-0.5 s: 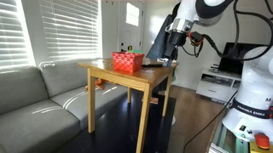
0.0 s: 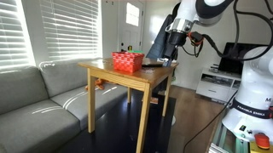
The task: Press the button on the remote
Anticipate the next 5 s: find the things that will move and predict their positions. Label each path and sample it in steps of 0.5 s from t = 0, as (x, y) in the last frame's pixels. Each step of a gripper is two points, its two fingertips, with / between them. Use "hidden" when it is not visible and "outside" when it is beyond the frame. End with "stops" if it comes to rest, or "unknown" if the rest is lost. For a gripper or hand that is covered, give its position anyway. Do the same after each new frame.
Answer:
gripper: (167, 67)/(164, 66) (167, 67)/(164, 66) (167, 66)/(164, 66) (161, 56)/(157, 54) (155, 53)/(153, 52) (151, 56)/(151, 56) (149, 60)/(149, 60) (149, 62)/(149, 62) stops

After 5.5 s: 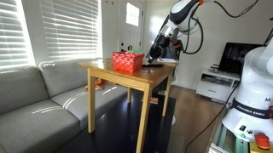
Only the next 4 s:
gripper: (149, 63)/(149, 63) (149, 63)/(149, 63) (149, 63)/(149, 63) (148, 63)/(148, 63) (148, 64)/(148, 64) (148, 62)/(148, 62) (151, 56)/(151, 56) (163, 52)/(161, 50) (176, 46)/(172, 42)

